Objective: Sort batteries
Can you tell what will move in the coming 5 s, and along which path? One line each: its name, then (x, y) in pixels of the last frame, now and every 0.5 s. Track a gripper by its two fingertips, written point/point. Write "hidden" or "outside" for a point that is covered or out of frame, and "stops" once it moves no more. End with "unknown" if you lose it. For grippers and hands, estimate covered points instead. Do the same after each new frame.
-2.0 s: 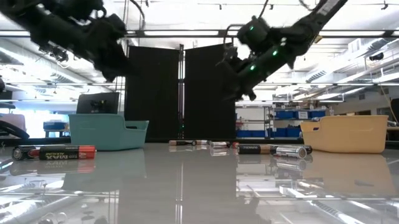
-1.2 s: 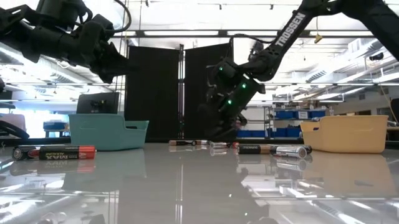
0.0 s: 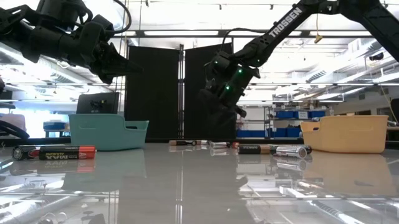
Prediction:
silver battery: (203, 142) (203, 142) (203, 142) (204, 142) (208, 142) (210, 142) (218, 142) (219, 142) (221, 142) (223, 142) (228, 122)
robot's right gripper: (206, 126)/(213, 128) (204, 102)/(210, 104) (208, 134)/(214, 135) (209, 140)/(215, 141) (205, 135)/(212, 136) (207, 138)/(214, 139) (220, 140)/(227, 141) (214, 136)/(222, 138) (218, 142)/(224, 143) (221, 143)/(223, 143) (226, 124)/(227, 125)

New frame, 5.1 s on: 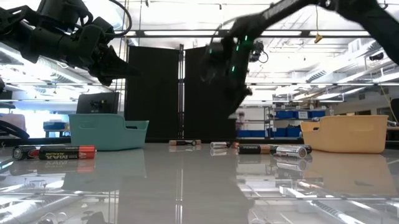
silver battery: (229, 116) (276, 76) (312, 98) hidden hidden hidden hidden hidden hidden hidden hidden
robot's left gripper: (141, 74)/(141, 74) (140, 77)/(140, 77) (139, 78)/(139, 78) (140, 76)/(140, 76) (140, 76)/(140, 76) (140, 76)/(140, 76) (139, 79)/(139, 79) (139, 79)/(139, 79) (139, 80)/(139, 80) stops
robot's right gripper: (228, 115)/(229, 115) (268, 72)/(269, 72) (312, 102)/(313, 102) (324, 142)/(326, 141) (325, 147)/(328, 146) (320, 136)/(325, 136) (301, 104)/(306, 104) (229, 78)/(236, 84) (197, 96)/(206, 100) (189, 126)/(198, 127) (191, 133)/(201, 133)

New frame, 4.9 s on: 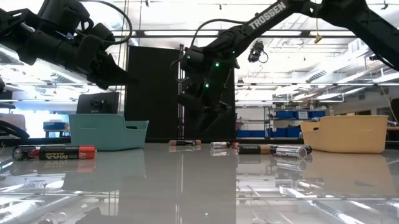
robot's left gripper: (138, 82)/(138, 82) (138, 82)/(138, 82) (138, 82)/(138, 82) (139, 82)/(139, 82) (148, 69)/(148, 69) (167, 88)/(167, 88) (183, 111)/(183, 111) (187, 131)/(185, 132) (192, 134)/(187, 136) (190, 143)/(185, 145) (188, 144)/(186, 145)
robot's right gripper: (191, 131)/(201, 131) (189, 136)/(199, 136) (188, 124)/(197, 125) (189, 121)/(197, 122) (216, 112)/(216, 112) (230, 109)/(230, 109) (250, 100)/(250, 100) stops

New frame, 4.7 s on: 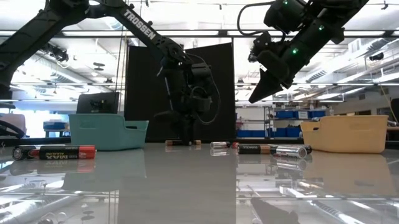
red and black battery: (188, 143) (188, 143) (190, 131) (203, 105) (205, 85) (203, 67) (197, 49) (198, 45) (202, 40) (205, 40) (214, 41)
robot's left gripper: (189, 144)/(186, 145) (188, 144)/(187, 145) (193, 131)/(192, 132) (210, 97)/(209, 97) (223, 86)/(222, 86) (209, 58)/(209, 57) (198, 41)/(197, 39) (199, 36)/(199, 35) (203, 32)/(202, 30) (206, 31)/(205, 29) (206, 35)/(206, 33)
robot's right gripper: (250, 101)/(250, 101) (250, 101)/(250, 101) (250, 101)/(250, 101) (250, 102)/(250, 102) (247, 103)/(247, 103) (237, 75)/(237, 75) (206, 52)/(206, 53) (201, 47)/(205, 54) (199, 39)/(202, 46) (199, 44)/(201, 48) (200, 47)/(201, 49)

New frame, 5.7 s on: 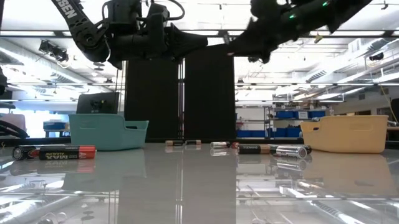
red and black battery: (228, 43) (295, 77) hidden hidden hidden hidden hidden hidden hidden hidden hidden
robot's left gripper: (207, 41)/(206, 38) (205, 41)/(204, 39) (204, 45)/(204, 44) (204, 46)/(204, 45) (204, 47)/(204, 46) (204, 51)/(204, 50) (204, 50)/(204, 49) (204, 51)/(204, 51) (203, 49)/(204, 49) (203, 52)/(204, 51) (203, 56)/(204, 56)
robot's right gripper: (225, 51)/(226, 53) (301, 83)/(300, 87) outside outside outside outside outside outside (372, 76)/(373, 79) (289, 109)/(297, 118) (290, 148)/(300, 155)

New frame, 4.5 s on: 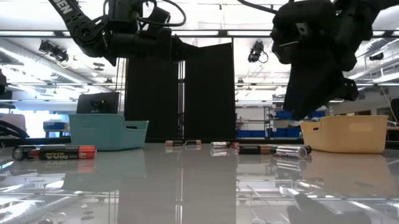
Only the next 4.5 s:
silver battery: (291, 152) (291, 152) (292, 152) (295, 116) (322, 93) (349, 105) hidden hidden hidden hidden
robot's left gripper: (203, 52)/(204, 51) (203, 56)/(204, 56) (203, 57)/(204, 56) (203, 55)/(204, 54) (185, 43)/(183, 41) (174, 66)/(173, 64) (170, 71)/(170, 69) (166, 87)/(166, 86) (171, 116)/(172, 115) (175, 135)/(178, 135)
robot's right gripper: (289, 109)/(297, 118) (290, 148)/(300, 155) (298, 159)/(302, 161) (299, 120)/(300, 122) (342, 81)/(344, 81) (344, 123)/(347, 122) (337, 141)/(339, 140) (331, 138)/(336, 137) (311, 108)/(315, 108) (310, 105)/(313, 105)

